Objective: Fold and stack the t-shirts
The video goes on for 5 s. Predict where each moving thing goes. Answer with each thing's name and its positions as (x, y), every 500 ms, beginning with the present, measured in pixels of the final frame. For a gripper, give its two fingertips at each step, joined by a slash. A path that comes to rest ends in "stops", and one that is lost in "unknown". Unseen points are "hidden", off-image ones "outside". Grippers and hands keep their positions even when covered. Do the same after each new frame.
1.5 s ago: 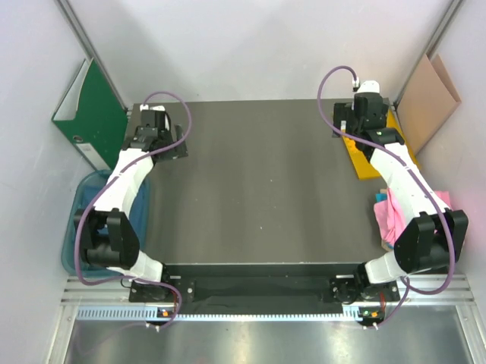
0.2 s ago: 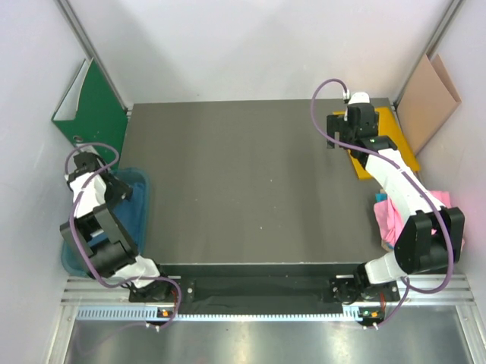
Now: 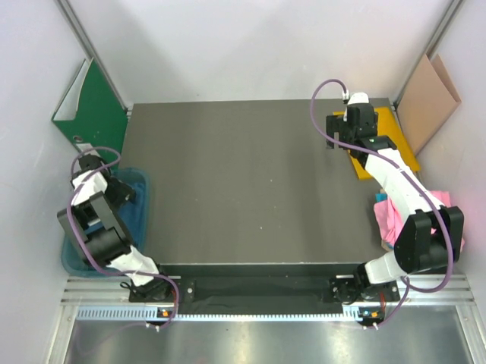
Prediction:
blue t-shirt: (119, 218) (118, 202) (117, 187) (244, 114) (253, 160) (251, 181) (249, 181) (247, 179) (341, 123) (368, 143) (297, 183)
robot's left gripper: (116, 223)/(132, 204) (126, 215)/(126, 215) (112, 148)/(112, 148) (238, 94)/(238, 94) (234, 160)/(234, 160) (200, 198)/(216, 186) (194, 185)/(213, 172) (190, 185)/(211, 173) (189, 174)/(210, 164) (188, 176)/(209, 165) (180, 160)/(202, 149)
robot's right gripper: (333, 139)/(361, 137) (332, 139)/(361, 137) (327, 140)/(354, 137) (329, 138)/(357, 136) (345, 135)/(374, 136) (304, 150)/(328, 146) (279, 186)/(295, 186) (284, 181)/(284, 181) (437, 62)/(438, 62) (286, 122)/(286, 122) (217, 185)/(218, 185)

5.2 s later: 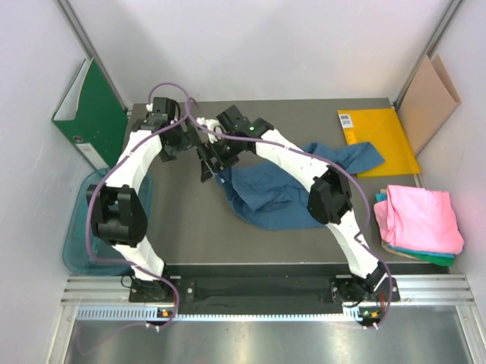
blue t-shirt: (292, 185) (289, 185) (286, 186) (268, 185) (249, 185) (246, 185) (246, 185) (246, 185) (245, 183) (243, 179) (241, 176)
robot's left gripper: (176, 157)/(198, 146) (211, 169)/(232, 161) (222, 200)/(242, 197) (213, 195)/(213, 195) (176, 180)/(195, 175) (209, 182)/(233, 184) (219, 192)/(241, 201) (225, 186)/(227, 187) (208, 166)/(208, 166) (188, 126)/(188, 126) (192, 124)/(192, 124)
robot's right gripper: (202, 181)/(216, 171) (265, 113)/(289, 108) (301, 118)/(326, 117) (310, 117)/(335, 117) (312, 122)/(337, 122) (310, 140)/(333, 140) (310, 142)/(334, 143) (313, 150)/(335, 152) (318, 157)/(341, 161) (292, 163)/(312, 165) (271, 170)/(290, 166)

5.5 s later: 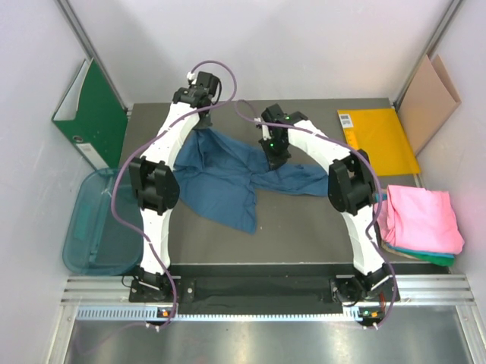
blue t-shirt: (241, 177) (244, 175) (246, 174) (246, 175) (246, 175) (246, 175) (247, 175) (251, 173) (253, 173) (247, 182) (245, 183)
robot's left gripper: (195, 129)/(195, 129) (190, 130)/(190, 130) (194, 135)/(194, 135) (197, 137)/(197, 137) (197, 139)/(197, 139) (197, 139)/(197, 139) (196, 139)/(196, 139) (192, 139)/(192, 139) (193, 143)/(193, 143) (196, 150)/(196, 150) (196, 151)/(196, 151)
robot's right gripper: (271, 171)/(272, 171) (306, 136)/(307, 136) (304, 146)/(328, 141) (313, 155)/(332, 161) (303, 163)/(311, 170) (297, 165)/(302, 169) (298, 163)/(298, 163) (318, 135)/(318, 136) (331, 144)/(331, 144) (324, 196)/(326, 197) (322, 180)/(330, 184)

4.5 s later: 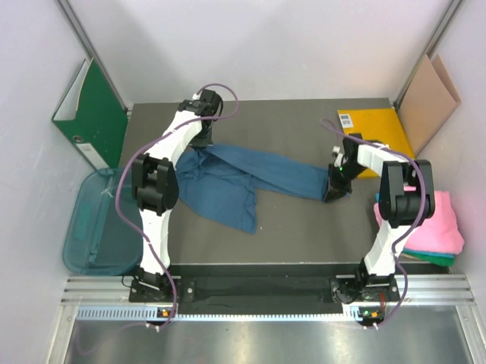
blue t-shirt: (245, 183) (245, 183) (245, 183) (245, 183) (245, 183) (247, 182) (254, 172) (251, 175) (248, 178) stops
robot's left gripper: (196, 150)/(196, 150) (196, 151)/(196, 151) (197, 151)/(197, 151) (199, 152)/(199, 152) (199, 152)/(199, 152) (198, 152)/(198, 152) (193, 139)/(193, 139) (188, 124)/(188, 124) (194, 138)/(194, 138) stops
robot's right gripper: (324, 200)/(326, 201) (321, 179)/(331, 183) (327, 195)/(340, 200) (321, 194)/(334, 199) (314, 191)/(322, 194) (309, 187)/(309, 187) (322, 137)/(323, 137) (318, 152)/(329, 158) (311, 158)/(319, 166) (298, 155)/(304, 163) (296, 151)/(304, 159)

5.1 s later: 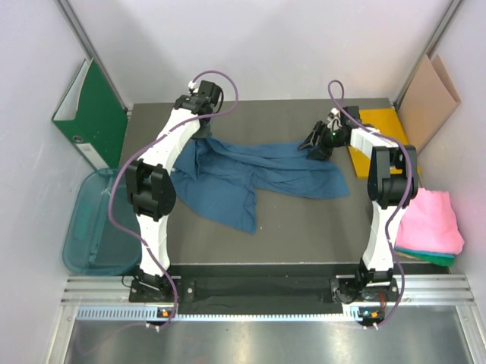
blue t-shirt: (248, 178) (248, 178) (248, 176) (250, 174) (249, 177) (249, 177) (249, 177) (249, 177) (249, 177) (253, 169) (260, 148)
robot's left gripper: (194, 138)/(194, 138) (193, 139)/(193, 139) (191, 139)/(191, 139) (191, 140)/(191, 140) (191, 143)/(191, 143) (191, 144)/(191, 144) (191, 144)/(191, 144) (191, 144)/(191, 144) (191, 144)/(191, 144) (190, 143)/(190, 143) (174, 113)/(174, 113)
robot's right gripper: (297, 150)/(305, 157) (293, 147)/(301, 153) (290, 147)/(290, 147) (309, 134)/(310, 134) (305, 141)/(309, 144) (301, 136)/(308, 141) (296, 139)/(303, 145) (294, 129)/(300, 135) (288, 130)/(292, 134) (296, 133)/(296, 133) (338, 74)/(338, 74)

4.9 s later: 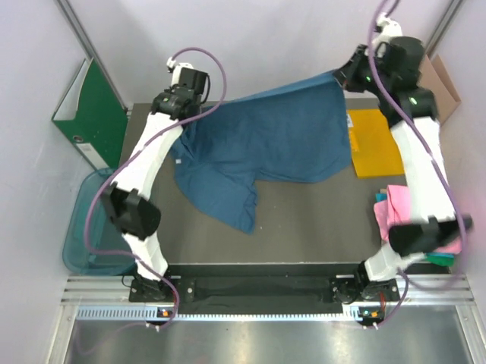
blue t-shirt: (263, 147) (237, 152) (258, 162) (252, 181) (264, 177) (267, 175) (269, 175) stops
robot's left gripper: (176, 116)/(176, 116) (123, 94)/(123, 94) (165, 62)/(165, 62) (194, 114)/(194, 114) (186, 122)/(208, 123) (198, 126)/(216, 125) (217, 128)/(217, 128) (213, 142)/(213, 142) (193, 137)/(193, 137) (199, 136)/(199, 136) (200, 138)/(200, 138)
robot's right gripper: (335, 74)/(336, 74) (365, 115)/(365, 115) (378, 102)/(378, 102) (320, 133)/(320, 133) (334, 112)/(334, 112) (338, 112)/(338, 112) (350, 115)/(350, 115) stops

